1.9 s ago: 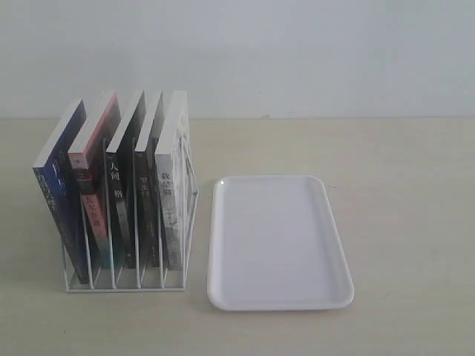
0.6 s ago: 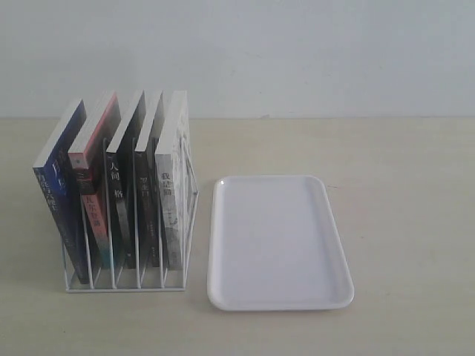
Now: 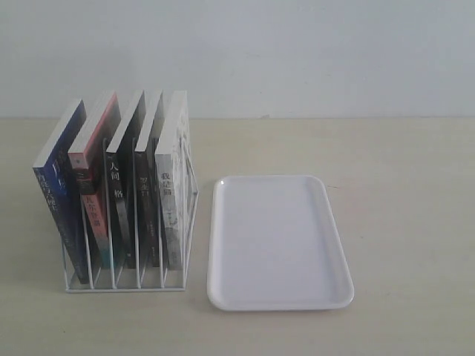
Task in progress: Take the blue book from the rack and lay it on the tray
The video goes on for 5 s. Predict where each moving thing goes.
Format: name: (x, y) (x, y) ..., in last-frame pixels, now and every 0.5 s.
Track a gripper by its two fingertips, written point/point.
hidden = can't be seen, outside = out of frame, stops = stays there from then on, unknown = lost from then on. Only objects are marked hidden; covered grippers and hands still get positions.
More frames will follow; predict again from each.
black robot gripper: outside outside outside (100, 80)/(137, 92) (111, 89)/(149, 99) (130, 104)/(170, 111) (145, 119)/(186, 124) (144, 134)/(184, 141) (144, 140)/(181, 146) (145, 144)/(176, 149) (145, 148)/(172, 151)

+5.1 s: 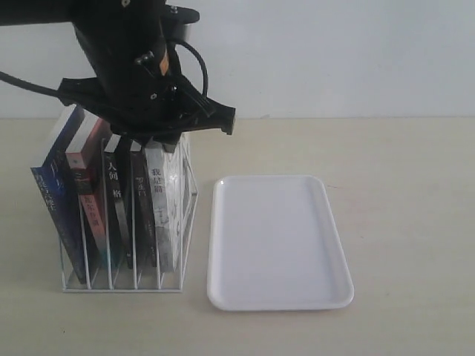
white book: (168, 182) (165, 181) (162, 179) (160, 185) (159, 195) (156, 209) stops
black robot gripper: (145, 148)/(171, 151) (141, 135)/(166, 138) (137, 121)/(161, 125) (134, 125)/(159, 128) (133, 133)/(157, 137) (124, 130)/(164, 133) (124, 132)/(163, 137) (127, 137)/(159, 143) (107, 129)/(136, 135) (103, 125)/(131, 130) (99, 124)/(127, 129)

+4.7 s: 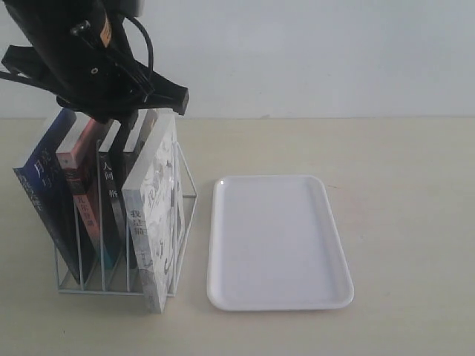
black book with white lettering: (121, 182) (121, 182) (121, 182) (117, 181) (114, 180) (116, 179) (103, 152) (98, 143) (105, 162) (113, 177) (121, 183)
black robot gripper: (101, 123)/(129, 128) (98, 124)/(126, 129) (99, 125)/(126, 130) (93, 121)/(118, 125) (93, 123)/(116, 127) (102, 132)/(122, 135) (83, 96)/(102, 99) (76, 82)/(95, 85) (89, 101)/(108, 104) (100, 121)/(121, 125) (96, 124)/(135, 127)

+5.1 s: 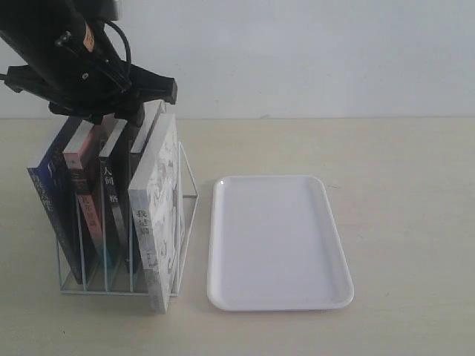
blue book: (68, 189) (68, 189) (68, 189) (68, 189) (68, 189) (68, 189) (66, 189) (62, 188) (51, 160) (28, 80) (62, 29)
black robot gripper: (95, 124)/(137, 126) (50, 72)/(102, 76) (38, 96)/(87, 101) (26, 120)/(71, 125) (19, 130)/(65, 136) (25, 129)/(66, 134) (37, 133)/(62, 137) (41, 134)/(59, 138) (24, 103)/(40, 108) outside outside

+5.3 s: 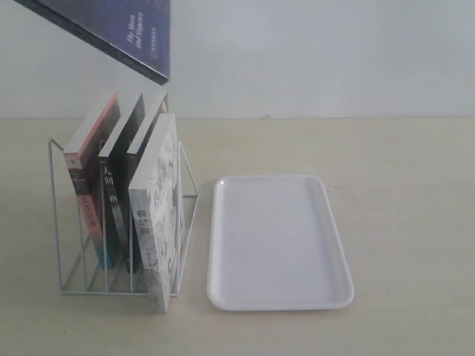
blue book: (85, 0) (124, 23) (173, 62) (235, 124) (273, 169) (279, 183) (281, 184) (280, 185) (280, 190) (281, 199) (271, 207)
black robot gripper: outside outside outside (197, 31)/(205, 24) (258, 71)/(266, 65) (273, 88)/(280, 84) (276, 93)/(283, 90) (276, 98)/(283, 96) (276, 105)/(283, 103) (278, 109)/(284, 107) (267, 123)/(274, 121)

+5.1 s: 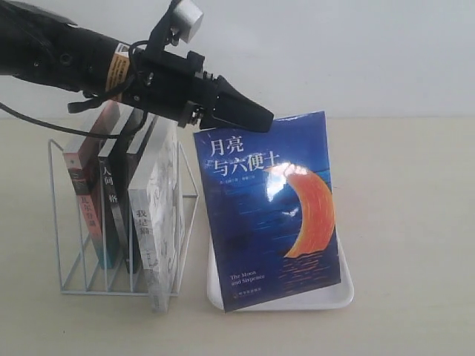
blue book: (269, 209) (267, 211) (266, 214) (265, 216) (266, 217) (270, 221) (273, 223) (274, 221) stops
black robot gripper: (265, 126)/(272, 124) (265, 132)/(272, 130) (265, 138)/(272, 136) (264, 142)/(271, 139) (266, 139)/(271, 139) (270, 134)/(273, 137) (271, 122)/(273, 128) (262, 79)/(263, 87) (249, 61)/(250, 70) (231, 81)/(233, 90) (213, 101)/(215, 110)

